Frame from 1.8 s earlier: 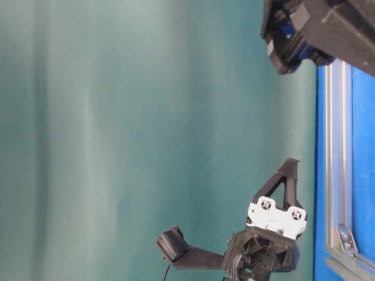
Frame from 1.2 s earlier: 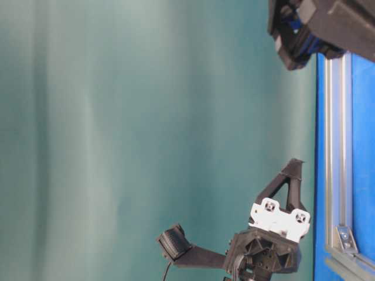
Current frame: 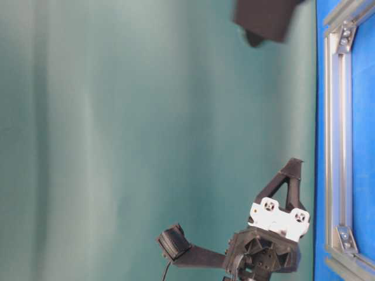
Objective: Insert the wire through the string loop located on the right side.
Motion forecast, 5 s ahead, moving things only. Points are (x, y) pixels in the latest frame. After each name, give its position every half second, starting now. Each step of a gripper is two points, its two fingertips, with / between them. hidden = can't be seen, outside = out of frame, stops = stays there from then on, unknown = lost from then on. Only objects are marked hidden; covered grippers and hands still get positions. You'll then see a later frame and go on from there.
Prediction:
left gripper: (298, 159)/(296, 160) (297, 159)/(296, 160) (297, 159)/(296, 160) (297, 159)/(296, 160) (296, 159)/(295, 160) (296, 159)/(295, 160) (296, 159)/(295, 160) (296, 159)/(295, 160) (294, 159)/(293, 160) (291, 158)/(290, 159) (289, 157)/(288, 157)

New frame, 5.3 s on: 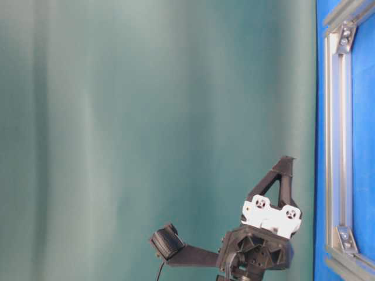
left gripper: (289, 157)/(288, 157) (289, 157)/(288, 157) (289, 157)/(288, 157) (289, 157)/(288, 157) (289, 157)/(288, 157) (289, 157)/(288, 157) (289, 157)/(288, 157) (290, 156)/(289, 156) (306, 149)/(304, 150) (362, 142)/(358, 142) (364, 80)/(361, 80)

